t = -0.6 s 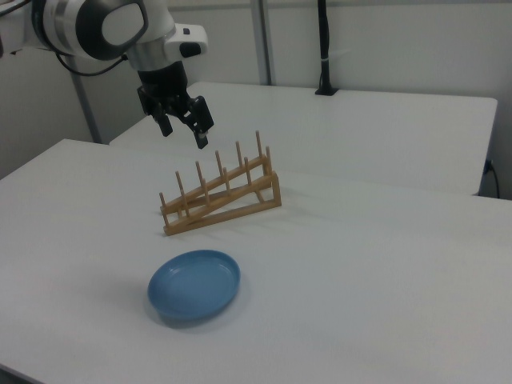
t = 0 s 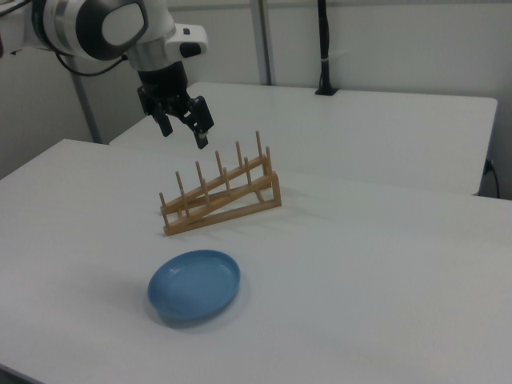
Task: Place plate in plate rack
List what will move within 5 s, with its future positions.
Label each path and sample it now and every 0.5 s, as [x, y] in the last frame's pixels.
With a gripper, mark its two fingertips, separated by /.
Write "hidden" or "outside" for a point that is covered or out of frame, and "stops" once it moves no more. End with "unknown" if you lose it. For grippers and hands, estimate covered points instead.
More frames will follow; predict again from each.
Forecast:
blue plate: [194, 285] [194, 285] [194, 285] [194, 285] [194, 285] [198, 278] [202, 270] [222, 245] [234, 190] [246, 134] [239, 113]
gripper: [203, 146]/[171, 135] [206, 147]/[169, 141] [224, 185]/[181, 187] [241, 242]/[202, 246] [257, 270]/[223, 272] [251, 281]/[238, 281] [247, 270]/[243, 270] [259, 232]/[257, 232] [271, 137]/[269, 138] [271, 94]/[269, 95] [245, 101]/[244, 101]

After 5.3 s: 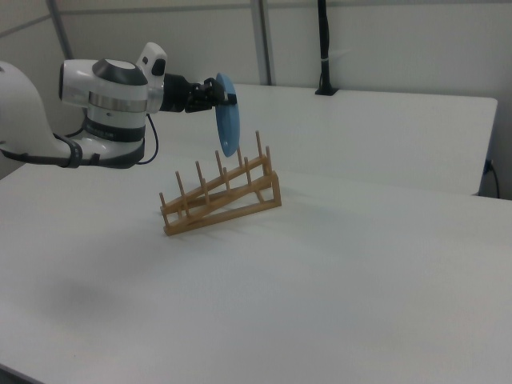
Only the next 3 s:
blue plate: [228, 114] [232, 133] [235, 145] [236, 151] stops
gripper: [235, 99]/[234, 100] [239, 113]/[238, 115] [239, 129]/[238, 131] [243, 119]/[228, 133] [238, 98]/[219, 100] [212, 121]/[195, 112] [182, 137]/[165, 124]

